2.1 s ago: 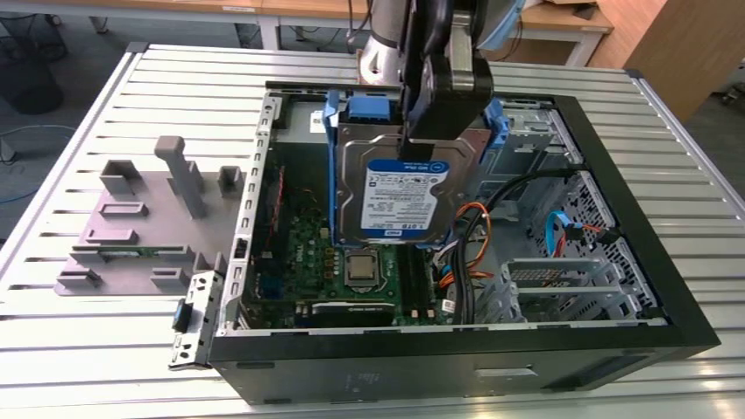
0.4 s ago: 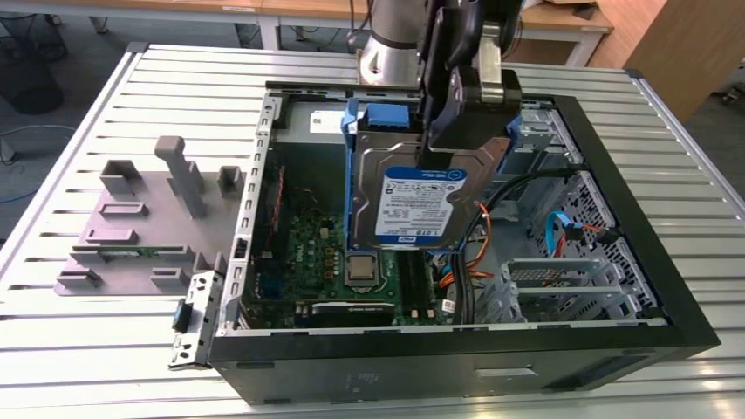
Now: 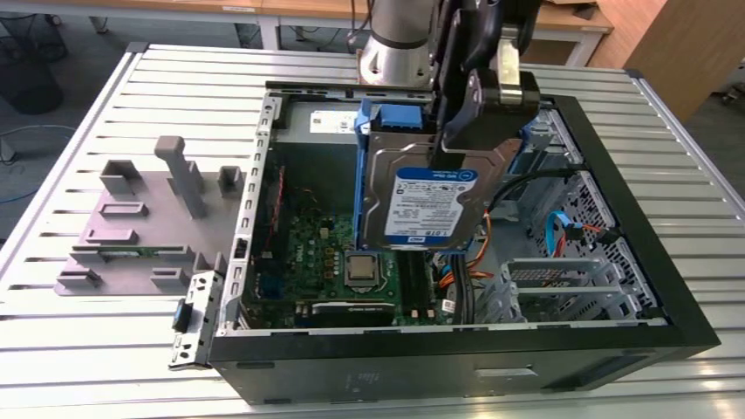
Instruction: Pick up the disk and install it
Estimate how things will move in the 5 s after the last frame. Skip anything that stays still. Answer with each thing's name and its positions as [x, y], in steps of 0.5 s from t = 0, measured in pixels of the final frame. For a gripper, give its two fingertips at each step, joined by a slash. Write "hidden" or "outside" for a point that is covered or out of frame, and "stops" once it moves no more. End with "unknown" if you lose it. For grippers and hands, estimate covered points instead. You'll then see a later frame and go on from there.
hard disk in blue caddy: [435, 179] [450, 179] [462, 179] [466, 179] [467, 178] [468, 177] [468, 178] [469, 180] [469, 184] [470, 188] [472, 192]
black robot gripper: [447, 165]/[443, 149] [462, 167]/[458, 151] [475, 168]/[470, 151] [480, 168]/[475, 151] [481, 166]/[477, 150] [482, 164]/[477, 148] [482, 165]/[477, 149] [482, 168]/[478, 152] [483, 172]/[479, 156] [484, 176]/[479, 160] [486, 181]/[481, 164]

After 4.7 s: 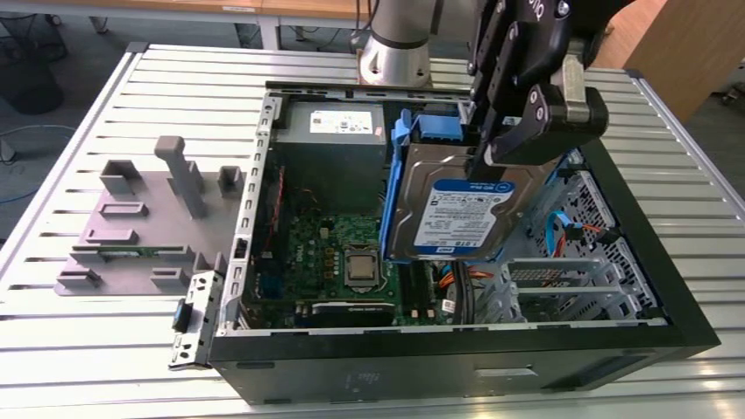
hard disk in blue caddy: [470, 190] [472, 193] [476, 197] [487, 199] [501, 199] [515, 199] [528, 200] [542, 200] [555, 200] [568, 200] [584, 201]
black robot gripper: [484, 178]/[480, 162] [486, 183]/[482, 166] [491, 188]/[486, 170] [502, 189]/[497, 172] [517, 190]/[510, 173] [533, 191]/[526, 173] [548, 191]/[541, 173] [564, 191]/[556, 174] [579, 192]/[571, 175] [595, 192]/[586, 175] [614, 193]/[604, 176]

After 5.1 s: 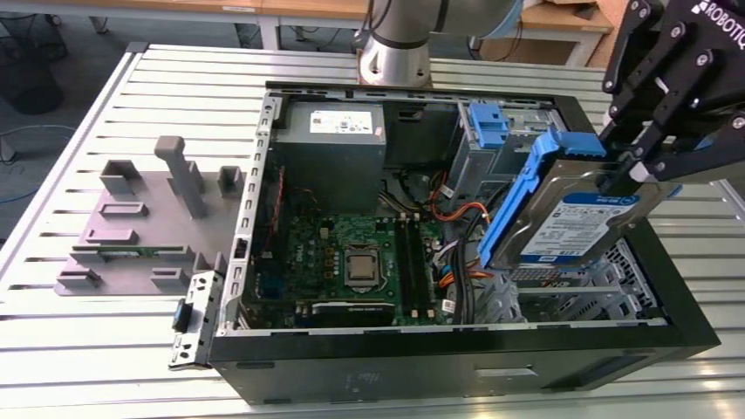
hard disk in blue caddy: [587, 201] [601, 201] [612, 201] [622, 203] [629, 205] [630, 208] [629, 209] stops
black robot gripper: [617, 193]/[608, 176] [632, 194]/[622, 176] [644, 194]/[635, 177] [656, 196]/[646, 178] [663, 198]/[653, 180] [663, 201]/[653, 183] [663, 202]/[652, 185] stops

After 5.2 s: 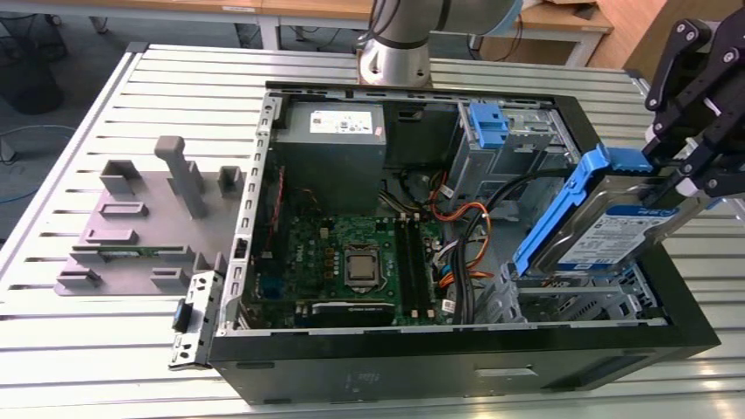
hard disk in blue caddy: [625, 213] [624, 214] [624, 215] [623, 216] [623, 217] [622, 218] [621, 219] [621, 219] [619, 222] [616, 225] [613, 229]
black robot gripper: [659, 206]/[648, 189] [658, 207]/[647, 190] [657, 208]/[646, 190] [656, 209]/[645, 191] [655, 210]/[645, 192] [654, 211]/[644, 193] [653, 212]/[643, 194] [652, 212]/[642, 195] [650, 215]/[640, 197] [646, 219]/[635, 202] [642, 223]/[631, 206]

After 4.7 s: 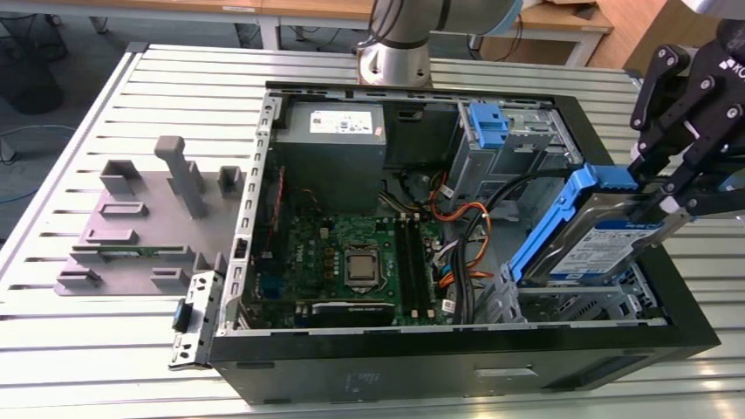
hard disk in blue caddy: [615, 227] [612, 230] [610, 233] [607, 236] [602, 240] [595, 246] [591, 252] [587, 256] [583, 260] stops
black robot gripper: [644, 221]/[633, 204] [640, 224]/[630, 207] [637, 227]/[627, 210] [634, 230]/[623, 213] [627, 236]/[617, 220] [619, 243]/[610, 227] [612, 249]/[603, 233] [606, 254]/[598, 238] [602, 259]/[593, 242] stops

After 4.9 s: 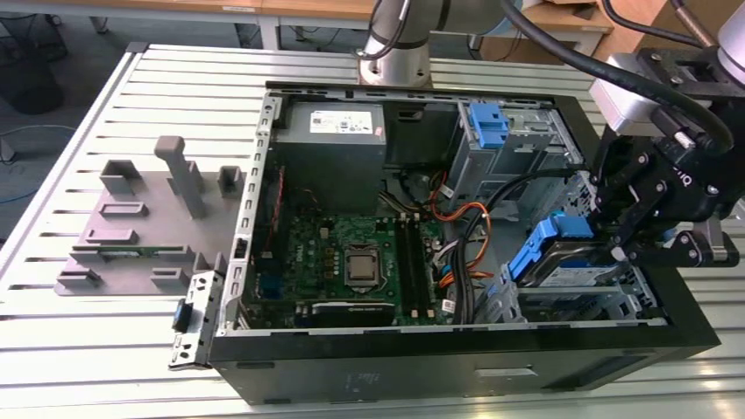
hard disk in blue caddy: [581, 262] [574, 270] [566, 278] [559, 286] [552, 294] stops
black robot gripper: [600, 261]/[591, 244] [597, 265]/[587, 243] [595, 268]/[582, 241] [593, 272]/[578, 239] [591, 276]/[574, 238] [590, 277]/[573, 237] [589, 276]/[573, 236] [589, 276]/[573, 236] [590, 275]/[573, 236] [593, 273]/[574, 236] [593, 270]/[573, 235]

